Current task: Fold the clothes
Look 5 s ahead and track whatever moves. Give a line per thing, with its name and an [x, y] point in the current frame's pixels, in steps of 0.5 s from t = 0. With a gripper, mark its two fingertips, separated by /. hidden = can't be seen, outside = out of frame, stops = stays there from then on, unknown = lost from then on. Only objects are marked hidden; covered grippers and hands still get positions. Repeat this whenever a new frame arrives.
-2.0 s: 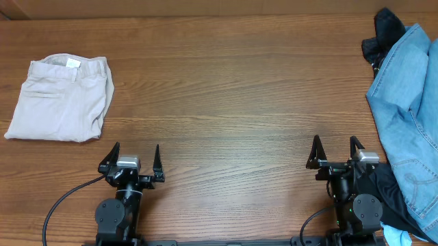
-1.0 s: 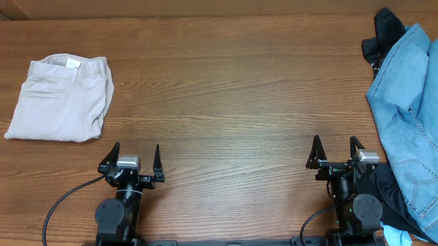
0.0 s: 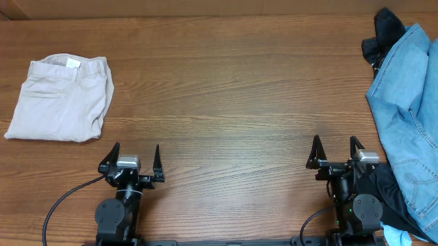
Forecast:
blue jeans: [413, 126] [413, 126] [413, 126] [413, 126] [413, 126] [413, 126] [413, 126] [413, 126] [413, 126] [413, 126] [387, 124]
robot's left gripper: [121, 143]/[158, 146] [121, 143]/[158, 146] [120, 143]/[157, 145] [120, 144]/[157, 145] [117, 147]/[155, 147] [116, 139]/[154, 138] [124, 133]/[161, 134] stops
robot's right gripper: [316, 137]/[351, 138] [316, 137]/[351, 138] [316, 137]/[351, 138] [316, 137]/[351, 138] [317, 137]/[352, 138] [317, 122]/[353, 127] [323, 115]/[357, 126] [401, 93]/[430, 116] [388, 105]/[415, 119] [401, 113]/[415, 120] [407, 114]/[407, 115]

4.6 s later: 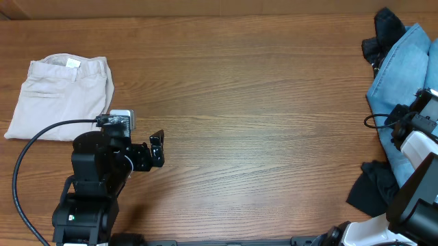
blue jeans: [413, 126] [380, 123] [347, 120] [315, 118] stops
black printed shirt: [414, 130] [407, 132] [401, 133] [394, 135] stops
robot's left gripper: [125, 131]/[162, 133] [125, 131]/[162, 132] [125, 131]/[162, 132] [124, 128]/[162, 129] [149, 130]/[183, 136] [182, 138]/[212, 145] [182, 137]/[212, 144] stops
robot's right gripper: [406, 116]/[412, 119] [407, 111]/[407, 111] [318, 83]/[318, 83] [276, 97]/[293, 90] [339, 100]/[369, 109] [333, 121]/[361, 134] [365, 129]/[389, 151] [361, 128]/[383, 148] [367, 135]/[368, 136] [376, 128]/[378, 129] [373, 130]/[378, 134]

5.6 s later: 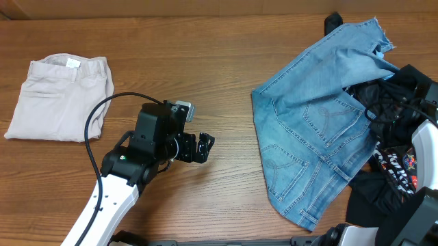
blue jeans: [318, 118] [315, 116] [300, 103] [291, 107] [288, 108] [283, 110] [281, 111] [279, 112] [270, 110] [262, 108] [247, 108]
robot's left gripper: [183, 134]/[213, 141] [183, 134]/[213, 140] [182, 133]/[212, 140] [181, 133]/[211, 140] [180, 133]/[211, 139] [180, 130]/[211, 136] [182, 135]/[212, 138] [188, 138]/[216, 134] [204, 134]/[210, 133] [189, 106]/[189, 105] [153, 103]/[154, 103]
robot's right gripper: [372, 132]/[377, 137] [343, 118]/[343, 118] [233, 130]/[234, 130] [217, 138]/[218, 137] [213, 132]/[214, 132] [209, 124]/[226, 114] [279, 90]/[303, 88] [291, 94]/[316, 94] [292, 95]/[316, 95] [295, 94]/[320, 95] [307, 80]/[332, 87]

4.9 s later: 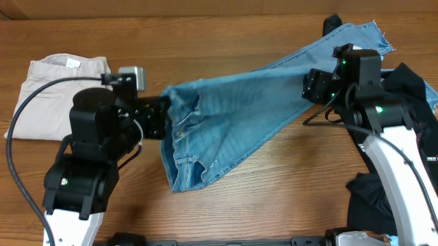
blue jeans: [251, 107] [238, 109] [233, 108] [230, 109] [226, 115] [222, 120] stops
folded beige trousers: [62, 98] [62, 98] [62, 98] [62, 98] [62, 98] [62, 98] [62, 98] [62, 98] [62, 98] [62, 98] [46, 96]
black printed shirt: [393, 135] [387, 137] [386, 137] [397, 134] [415, 129] [416, 126] [413, 126] stops
robot's left gripper: [164, 100]/[165, 100] [137, 103]/[137, 103] [127, 101]/[129, 101] [126, 103]/[129, 102] [119, 105]/[126, 104] [107, 106]/[116, 104] [115, 116]/[130, 112] [107, 98]/[126, 92] [106, 91]/[122, 85] [100, 102]/[114, 96] [64, 100]/[80, 92]
robot's right gripper: [305, 80]/[330, 85] [336, 88]/[353, 96] [330, 100]/[334, 102] [358, 92]/[362, 94] [399, 95]/[413, 107] [349, 77]/[369, 87] [389, 106]/[410, 122] [383, 73]/[407, 87] [354, 78]/[376, 88] [351, 81]/[374, 91] [351, 82]/[373, 93]

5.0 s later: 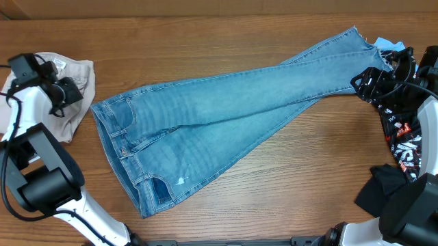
blue jeans: [219, 120] [219, 120] [219, 119] [220, 118] [213, 113] [179, 96] [179, 97] [179, 98] [179, 98] [183, 94] [187, 90]
robot's left gripper: [62, 100]/[79, 91] [80, 106]/[98, 93] [94, 125]/[112, 111] [110, 112]/[115, 109] [104, 101]/[104, 101] [50, 77]/[70, 66] [92, 112]/[112, 100] [122, 131]/[142, 122] [125, 144]/[145, 135] stops
robot's right gripper: [351, 82]/[373, 93] [351, 82]/[374, 93] [350, 84]/[373, 95] [350, 84]/[373, 95] [351, 84]/[373, 95] [351, 84]/[373, 94] [351, 85]/[375, 96] [335, 89]/[357, 99] [330, 93]/[348, 102] [341, 47]/[341, 47] [329, 17]/[354, 26]

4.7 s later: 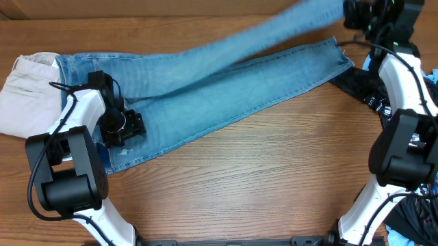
blue jeans: [187, 90] [187, 90] [187, 90] [187, 90] [187, 90] [188, 91] [197, 99] [204, 104] [209, 107] stops
robot's left gripper: [125, 144]/[145, 135] [124, 144]/[145, 135] [124, 144]/[145, 135] [124, 144]/[145, 135] [124, 144]/[145, 135] [124, 146]/[145, 136] [121, 156]/[142, 147] [115, 166]/[137, 158] [109, 168]/[130, 160] [98, 175]/[118, 164] [89, 183]/[108, 162]
robot's right gripper: outside [325, 39]/[350, 48] [318, 71]/[337, 79] [316, 76]/[331, 85] [312, 73]/[327, 83] [319, 73]/[319, 74] [347, 103]/[347, 104] [366, 129]/[366, 129] [361, 146]/[362, 146] stops

